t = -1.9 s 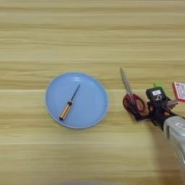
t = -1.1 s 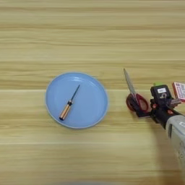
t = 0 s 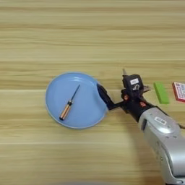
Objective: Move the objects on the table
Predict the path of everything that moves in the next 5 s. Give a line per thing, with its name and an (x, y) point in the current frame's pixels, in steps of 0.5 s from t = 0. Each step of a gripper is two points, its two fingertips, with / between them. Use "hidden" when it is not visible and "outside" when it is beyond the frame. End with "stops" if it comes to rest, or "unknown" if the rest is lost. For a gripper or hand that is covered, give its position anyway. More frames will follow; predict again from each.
orange-handled screwdriver: (70, 103) (70, 103) (70, 103) (70, 103) (70, 103) (69, 100) (69, 99) (69, 99) (69, 99) (70, 99) (71, 98)
black two-finger gripper: (97, 84)/(127, 75) (78, 92)/(103, 80) (67, 99)/(91, 85) (62, 103)/(86, 87) (58, 105)/(82, 88) (59, 105)/(82, 87) (66, 104)/(89, 87) (65, 104)/(87, 87) (64, 102)/(83, 89) (65, 101)/(79, 91) (68, 99)/(75, 94)

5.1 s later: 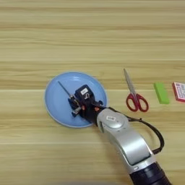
orange-handled screwdriver: (71, 98) (74, 96) (79, 92) (90, 83) (99, 86) (108, 89) (112, 90) stops
black two-finger gripper: (68, 98)/(74, 94) (71, 97)/(77, 93) (76, 93)/(82, 90) (87, 84)/(93, 81) (96, 87)/(102, 84) (105, 90)/(111, 87) (107, 89)/(117, 87) (105, 86)/(122, 83) (104, 83)/(127, 79) (82, 79)/(110, 68) (76, 82)/(95, 64)

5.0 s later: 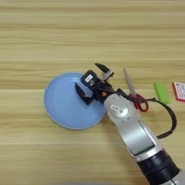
blue round plate: (75, 101) (75, 101) (75, 101) (75, 99) (75, 96) (74, 93) (72, 91) (65, 88) (66, 88) (67, 90) (66, 92)
black two-finger gripper: (76, 82)/(95, 64) (76, 85)/(93, 64) (76, 86)/(91, 65) (78, 82)/(93, 62) (77, 79)/(92, 59) (76, 76)/(91, 57) (77, 76)/(92, 57) (79, 80)/(94, 60) (79, 83)/(94, 62) (82, 84)/(97, 63) (75, 59)/(98, 42)

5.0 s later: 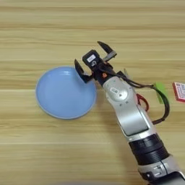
red-handled scissors: (135, 93) (135, 93) (135, 93) (135, 93) (135, 93) (133, 93) (131, 92) stops
green rectangular block: (161, 93) hidden (161, 93) (161, 93) (161, 93) (161, 93) (161, 93) (159, 93) (157, 92) (157, 92) (147, 88)
black two-finger gripper: (75, 59)/(98, 42) (115, 52)/(146, 44) (146, 75)/(178, 74) (154, 88)/(183, 86) (148, 87)/(177, 86) (145, 90)/(174, 89) (144, 89)/(172, 87) (147, 89)/(166, 88) (149, 89)/(161, 88) (150, 90)/(161, 88) (141, 86)/(151, 85)

